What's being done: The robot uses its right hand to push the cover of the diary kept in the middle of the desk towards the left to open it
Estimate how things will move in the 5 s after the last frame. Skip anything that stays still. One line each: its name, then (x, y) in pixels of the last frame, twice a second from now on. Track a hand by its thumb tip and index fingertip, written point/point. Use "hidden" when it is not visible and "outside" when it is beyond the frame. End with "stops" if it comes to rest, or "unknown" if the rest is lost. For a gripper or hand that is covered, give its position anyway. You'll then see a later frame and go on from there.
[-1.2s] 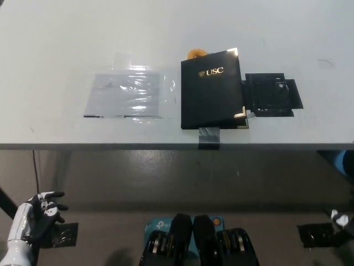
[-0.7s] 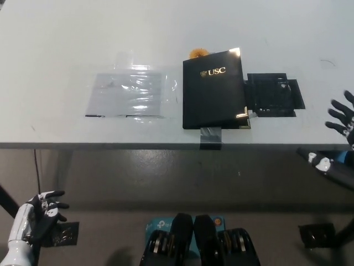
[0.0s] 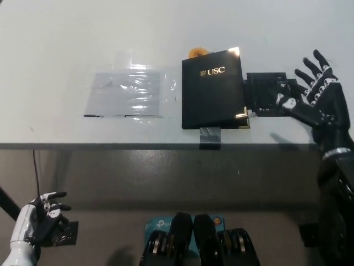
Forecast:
black USC diary: (213, 90) (213, 90) (213, 90) (210, 90) (208, 89) (209, 88) (209, 87) (209, 86) (208, 86) (199, 88) (182, 90)
left hand: (71, 208)/(66, 194) (71, 209)/(67, 194) (77, 207)/(73, 194) (81, 208)/(76, 194) (83, 208)/(78, 194) (87, 209)/(83, 194) (92, 209)/(90, 193) (92, 204)/(91, 188) (100, 192)/(97, 178) (108, 190)/(107, 175) (117, 189)/(118, 174)
right hand: (270, 91)/(315, 51) (251, 92)/(283, 79) (240, 100)/(269, 91) (223, 90)/(255, 82) (207, 88)/(242, 81) (192, 98)/(230, 93) (175, 101)/(217, 99) (158, 95)/(204, 74) (156, 123)/(198, 84) (145, 131)/(181, 82) (132, 128)/(159, 89)

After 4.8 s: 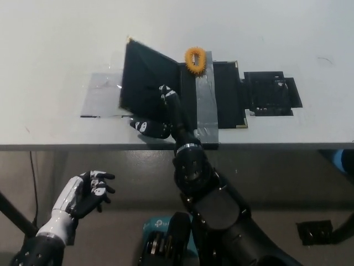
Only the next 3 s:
left hand: (114, 192)/(114, 177) (123, 185)/(126, 169) (123, 192)/(126, 177) (119, 204)/(119, 188) (115, 212)/(114, 195) (94, 216)/(92, 198) (95, 213)/(93, 197)
right hand: (131, 120)/(161, 86) (135, 142)/(155, 94) (139, 146)/(155, 94) (165, 112)/(187, 56) (203, 86)/(238, 30) (329, 157)/(353, 119) (339, 210)/(353, 194)

